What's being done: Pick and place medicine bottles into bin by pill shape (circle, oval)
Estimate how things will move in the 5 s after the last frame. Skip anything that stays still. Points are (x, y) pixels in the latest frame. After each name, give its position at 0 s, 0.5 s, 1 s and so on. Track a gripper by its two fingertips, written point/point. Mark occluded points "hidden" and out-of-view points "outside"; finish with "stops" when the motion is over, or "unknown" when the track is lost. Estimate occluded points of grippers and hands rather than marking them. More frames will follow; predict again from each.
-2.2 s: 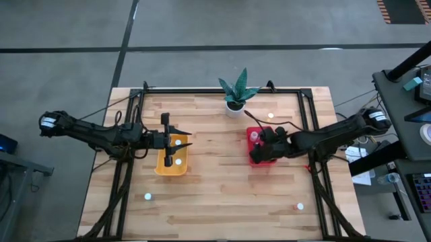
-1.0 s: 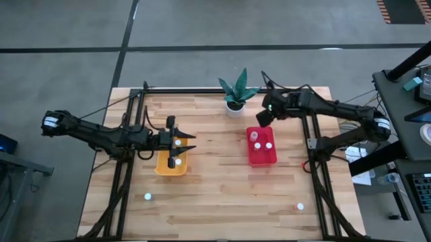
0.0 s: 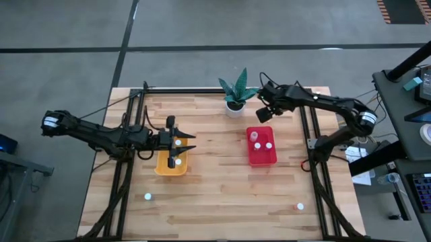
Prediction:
yellow medicine bottle with white cap: hidden hidden hidden hidden hidden hidden hidden hidden (242, 146) (236, 150) (232, 150)
robot's right gripper: (268, 113)/(276, 109) (267, 114)/(275, 110) (266, 116)/(274, 112) (266, 118)/(272, 115) (267, 117)/(271, 115) (268, 113)/(272, 111) (262, 122)/(266, 120) (252, 137)/(255, 134) (243, 146)/(246, 142) (237, 151)/(239, 147) (233, 150)/(235, 147)

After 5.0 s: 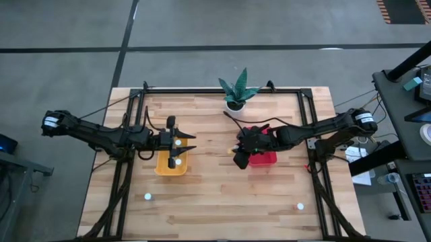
yellow medicine bottle with white cap: (232, 150) (229, 151) (226, 157) (226, 158) (226, 158) (226, 159) (224, 161) (222, 168) (220, 173) stops
robot's left gripper: (196, 138)/(196, 145) (200, 141)/(200, 148) (209, 148)/(209, 154) (216, 157)/(215, 163) (223, 158)/(224, 166) (225, 161)/(225, 163) (225, 160)/(225, 163) (223, 170)/(222, 173) stops
robot's right gripper: (233, 150)/(235, 147) (230, 151)/(231, 147) (227, 159)/(228, 154) (225, 160)/(226, 155) (224, 161)/(225, 156) (225, 161)/(225, 156) (231, 162)/(231, 154) (238, 172)/(238, 165) (228, 183)/(227, 171) (219, 180)/(220, 169) (216, 178)/(217, 167)

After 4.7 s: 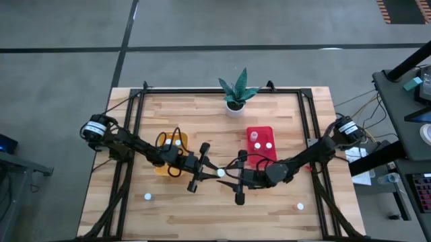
yellow medicine bottle with white cap: (220, 173) (220, 172) (222, 171) (228, 169) (234, 172) (232, 168) (232, 168) (232, 168) (232, 168) (229, 167) (212, 165)
robot's left gripper: (222, 172)/(221, 176) (222, 172)/(221, 176) (222, 170)/(220, 177) (222, 169)/(219, 180) (224, 169)/(220, 179) (226, 162)/(224, 172) (235, 162)/(234, 173) (235, 165)/(234, 170) (235, 165)/(234, 169) (233, 164)/(233, 168) (216, 162)/(216, 166)
robot's right gripper: (217, 180)/(218, 170) (216, 176)/(217, 169) (217, 175)/(217, 171) (226, 172)/(226, 168) (232, 175)/(232, 172) (230, 170)/(231, 167) (230, 170)/(230, 167) (230, 170)/(230, 167) (230, 171)/(231, 166) (230, 174)/(231, 163) (234, 167)/(236, 157)

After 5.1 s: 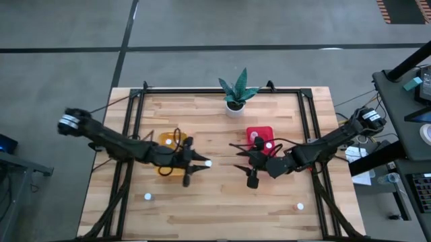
yellow medicine bottle with white cap: (207, 164) (176, 153) (172, 151) (174, 153) (176, 154) stops
robot's left gripper: (210, 162)/(210, 166) (177, 151)/(178, 155) (172, 150)/(174, 153) (171, 151)/(173, 154) (171, 150)/(173, 155) (173, 152)/(176, 157) (177, 153)/(180, 160) stops
robot's right gripper: (234, 165)/(236, 155) (233, 165)/(236, 155) (234, 165)/(236, 155) (234, 165)/(236, 155) (234, 165)/(236, 155) (234, 165)/(236, 156) (242, 187)/(244, 179) (270, 193)/(275, 186) (296, 207)/(304, 203) (297, 209)/(306, 205) (296, 211)/(304, 207)

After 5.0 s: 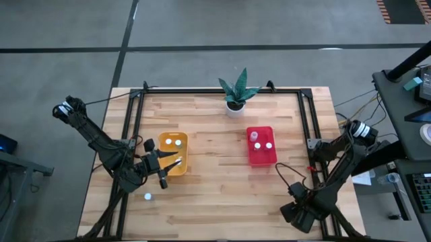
pink medicine bottle with white cap: hidden hidden hidden (250, 182) (236, 177) (222, 172) (214, 169) (215, 169) (217, 169) (216, 173) (215, 179)
robot's left gripper: (178, 154)/(181, 160) (178, 154)/(181, 160) (179, 154)/(181, 160) (179, 155)/(181, 161) (183, 161)/(185, 168) (196, 161)/(197, 169) (212, 166)/(213, 176) (214, 167)/(215, 172) (216, 167)/(216, 171) (217, 174)/(217, 178) (215, 177)/(214, 182)
robot's right gripper: (296, 211)/(304, 207) (298, 210)/(302, 207) (280, 201)/(284, 198) (248, 183)/(250, 179) (222, 171)/(223, 167) (217, 171)/(218, 166) (217, 171)/(218, 166) (219, 171)/(220, 166) (221, 171)/(222, 162) (234, 177)/(235, 165) (224, 186)/(224, 172)

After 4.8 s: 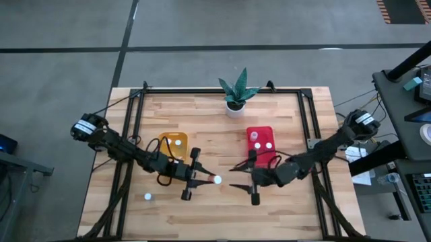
pink medicine bottle with white cap: (215, 179) (215, 179) (215, 179) (216, 178) (220, 176) (228, 174) (228, 174) (227, 174) (223, 174) (219, 173) (205, 168)
robot's left gripper: (215, 177)/(214, 182) (216, 177)/(215, 181) (216, 176)/(215, 181) (216, 175)/(215, 181) (217, 172)/(214, 183) (217, 169)/(215, 180) (227, 169)/(227, 179) (231, 170)/(231, 180) (231, 173)/(231, 177) (230, 173)/(230, 177) (208, 166)/(209, 170)
robot's right gripper: (230, 184)/(229, 171) (217, 188)/(217, 175) (214, 182)/(215, 174) (214, 179)/(214, 175) (219, 180)/(219, 175) (230, 177)/(230, 173) (229, 177)/(230, 173) (229, 177)/(230, 173) (229, 177)/(230, 173) (228, 179)/(229, 170) (229, 179)/(230, 167)

